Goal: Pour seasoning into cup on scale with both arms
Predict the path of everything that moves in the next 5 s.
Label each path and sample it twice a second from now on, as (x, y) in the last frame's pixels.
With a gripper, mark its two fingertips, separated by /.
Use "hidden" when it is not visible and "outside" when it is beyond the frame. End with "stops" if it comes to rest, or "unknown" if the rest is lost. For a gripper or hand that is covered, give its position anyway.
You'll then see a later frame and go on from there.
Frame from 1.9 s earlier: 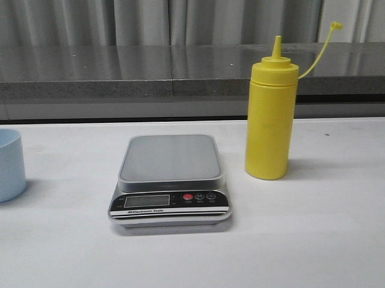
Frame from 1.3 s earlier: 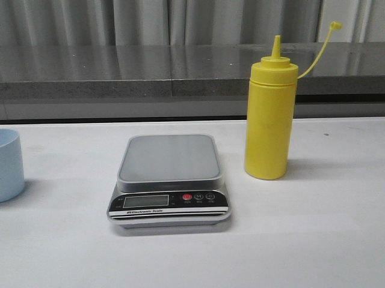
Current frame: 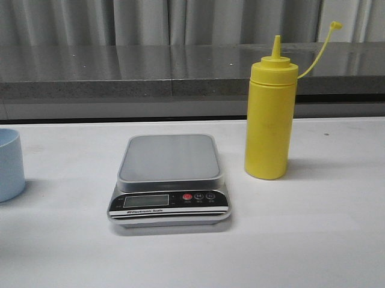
light blue cup: (4, 164) (4, 164) (4, 164) (4, 164) (22, 155) (65, 132) (109, 109) (151, 110) (167, 127) (169, 129) (171, 129)
robot's left gripper: outside outside outside outside outside outside (37, 75)/(39, 75) (130, 104)/(132, 104) (140, 122)/(141, 122) (137, 123)/(144, 122) (121, 118)/(155, 116)

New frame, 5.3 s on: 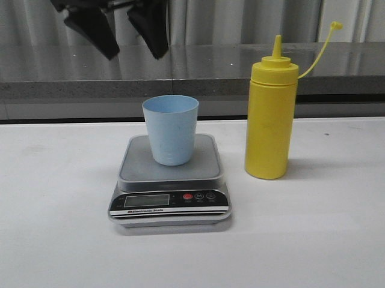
robot's left gripper: (103, 58)/(139, 55) outside outside stops
robot's right gripper: outside outside outside outside outside outside outside outside outside (376, 71)/outside (316, 109)/(361, 100)

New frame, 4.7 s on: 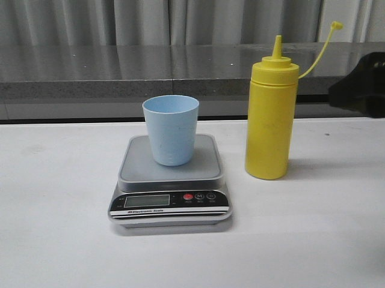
yellow squeeze bottle: (271, 115) (271, 115) (271, 115) (271, 115) (271, 115) (270, 109) (262, 92) (248, 80) (247, 81) (243, 67) (240, 62)
robot's right gripper: (353, 92)/outside (298, 122)/(340, 112) (274, 123)/(312, 113) (259, 100)/(295, 90) (255, 112)/(287, 103) (253, 110)/(281, 95) (247, 100)/(268, 73) (239, 93)/(246, 60) (242, 98)/(238, 63) (234, 79)/(222, 44) (242, 78)/(225, 46)

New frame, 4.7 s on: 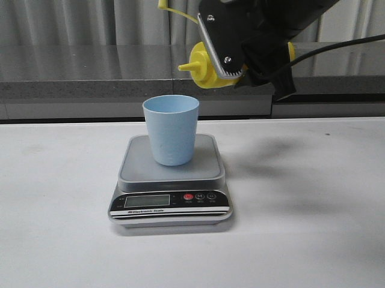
yellow squeeze bottle: (241, 61) (239, 62) (238, 62) (251, 57) (270, 53) (284, 82) (277, 106) (276, 118) stops
robot's right gripper: (240, 79)/(224, 46) (241, 79)/(225, 46) (227, 78)/(227, 43) (236, 57)/(256, 33) (254, 53)/(284, 40) (267, 76)/(299, 64) (259, 110)/(289, 100) (259, 113)/(289, 105) (255, 116)/(292, 105) (268, 125)/(307, 113) (330, 93)/(378, 86)

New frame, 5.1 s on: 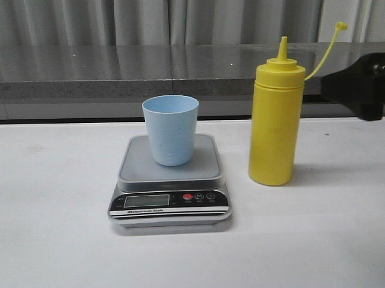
robot's right gripper: (345, 82)/outside outside outside stops

